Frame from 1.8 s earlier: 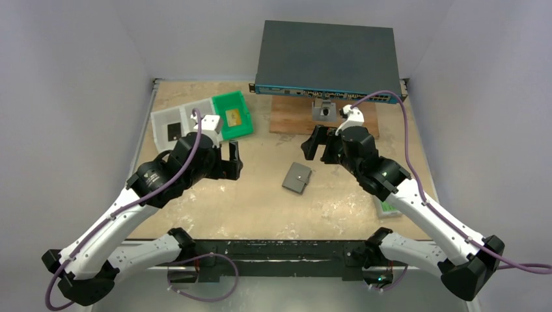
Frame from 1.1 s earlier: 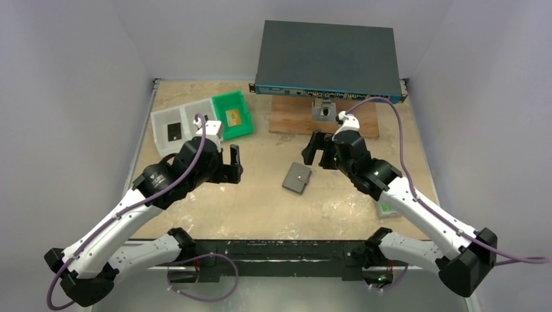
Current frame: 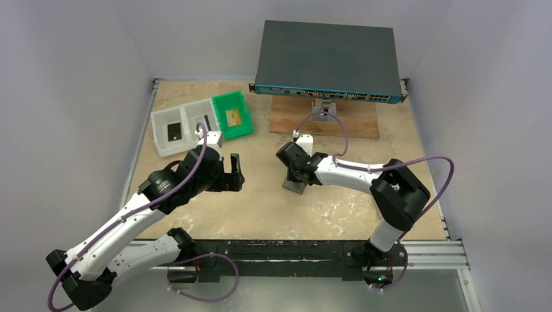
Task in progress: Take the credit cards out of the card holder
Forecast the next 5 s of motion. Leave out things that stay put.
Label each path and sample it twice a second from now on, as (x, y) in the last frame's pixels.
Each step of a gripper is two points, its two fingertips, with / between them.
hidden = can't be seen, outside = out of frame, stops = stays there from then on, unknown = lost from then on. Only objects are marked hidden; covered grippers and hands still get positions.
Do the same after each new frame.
grey card holder: (297, 178) (296, 179) (296, 181) (296, 184) (295, 187) (289, 189) (283, 190) (278, 192) stops
robot's left gripper: (216, 177)/(244, 179) (217, 178)/(244, 179) (218, 179)/(245, 180) (232, 187)/(255, 188) (252, 191)/(270, 191) (252, 191)/(270, 191) (251, 192)/(268, 193) (261, 193)/(269, 193) (272, 196)/(273, 196) stops
robot's right gripper: (293, 174)/(300, 174) (296, 173)/(302, 174) (297, 176)/(300, 176) (292, 181)/(293, 181) (291, 181)/(298, 181) (293, 183)/(300, 182) (297, 183)/(298, 183) (278, 189)/(279, 189) (276, 190)/(277, 190) (278, 191)/(279, 191) (283, 190)/(284, 190)

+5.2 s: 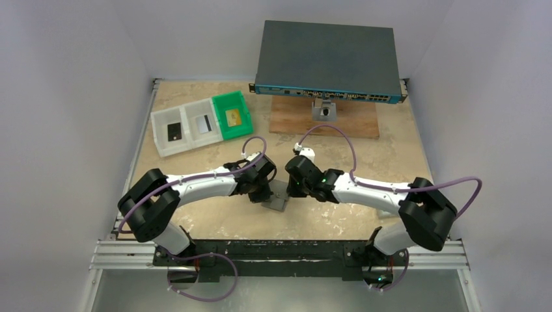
grey card holder: (276, 196) (268, 198) (267, 198) (267, 198) (267, 199) (266, 200) (265, 199) (267, 198) (267, 198) (272, 199) (283, 202)
robot's left gripper: (269, 199)/(269, 199) (258, 200)/(258, 200) (253, 192)/(254, 191) (258, 196)/(258, 196) (259, 199)/(260, 199) (263, 203)/(263, 202) (256, 200)/(257, 199) (244, 198)/(247, 197) (244, 198)/(246, 197) (244, 198)/(247, 197) (253, 199)/(255, 198)
robot's right gripper: (287, 190)/(289, 190) (270, 192)/(281, 191) (266, 196)/(276, 194) (268, 196)/(274, 194) (270, 194)/(271, 194) (267, 195)/(268, 195) (275, 191)/(276, 191) (263, 182)/(264, 182) (268, 180)/(269, 180) (267, 178)/(268, 178) (306, 194)/(307, 194)

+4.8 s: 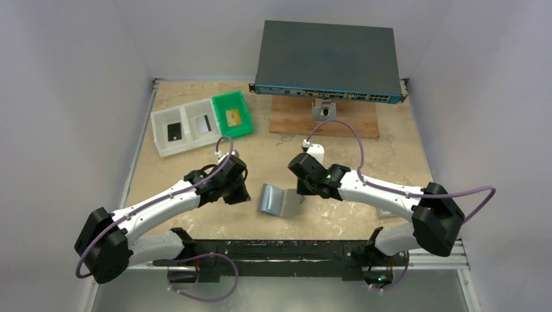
robot's left gripper: (247, 199)/(250, 198) (260, 196)/(262, 195) (262, 191)/(265, 191) (269, 194)/(272, 194) (268, 196)/(270, 195) (269, 199)/(270, 199) stops
robot's right gripper: (300, 187)/(301, 187) (301, 194)/(302, 194) (288, 174)/(289, 174) (295, 187)/(296, 187) (298, 190)/(299, 190) (295, 188)/(296, 188) (289, 181)/(299, 181) (282, 184)/(287, 184) (287, 196)/(295, 197) (284, 193)/(289, 195) (287, 196)/(290, 198)

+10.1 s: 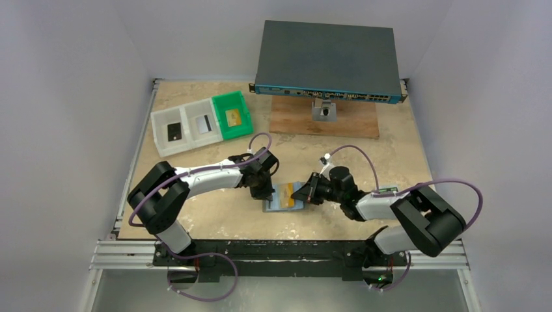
gold credit card: (287, 195) (292, 193) (289, 186) (284, 178) (272, 166) (258, 153) (246, 138) (238, 120) stops
robot's left gripper: (270, 198)/(270, 198) (267, 198)/(268, 198) (265, 187)/(273, 186) (266, 180)/(276, 177) (275, 181)/(281, 178) (274, 176)/(274, 176) (239, 133)/(240, 133) (236, 107)/(237, 107) (230, 114)/(237, 111) (221, 111)/(233, 106) (236, 167)/(248, 165)
robot's right gripper: (292, 195)/(292, 195) (296, 194)/(297, 194) (293, 187)/(294, 187) (289, 178)/(289, 178) (286, 175)/(286, 176) (284, 166)/(294, 172) (295, 164)/(311, 168) (302, 165)/(320, 169) (303, 166)/(321, 169) (300, 168)/(320, 171) (277, 185)/(295, 184)

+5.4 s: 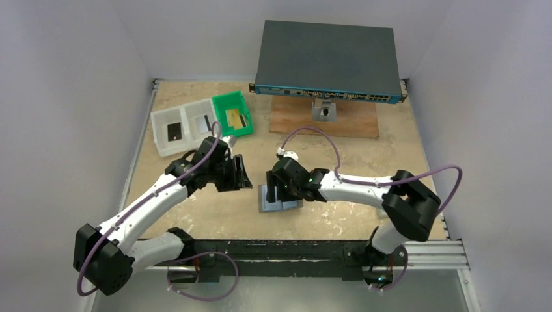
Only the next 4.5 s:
grey card holder: (280, 197) (278, 197) (273, 199) (268, 202) stops
robot's left gripper: (240, 188)/(251, 185) (241, 190)/(251, 188) (242, 192)/(251, 190) (252, 195)/(255, 194) (259, 202)/(260, 202) (265, 201)/(265, 201) (280, 195)/(280, 195) (276, 197)/(278, 197) (255, 186)/(256, 186) (249, 197)/(250, 197)
robot's right gripper: (268, 198)/(284, 196) (263, 196)/(277, 194) (267, 196)/(272, 196) (267, 200)/(268, 200) (267, 202)/(270, 202) (267, 197)/(278, 196) (277, 192)/(288, 191) (274, 192)/(282, 191) (262, 201)/(272, 200) (254, 202)/(269, 199)

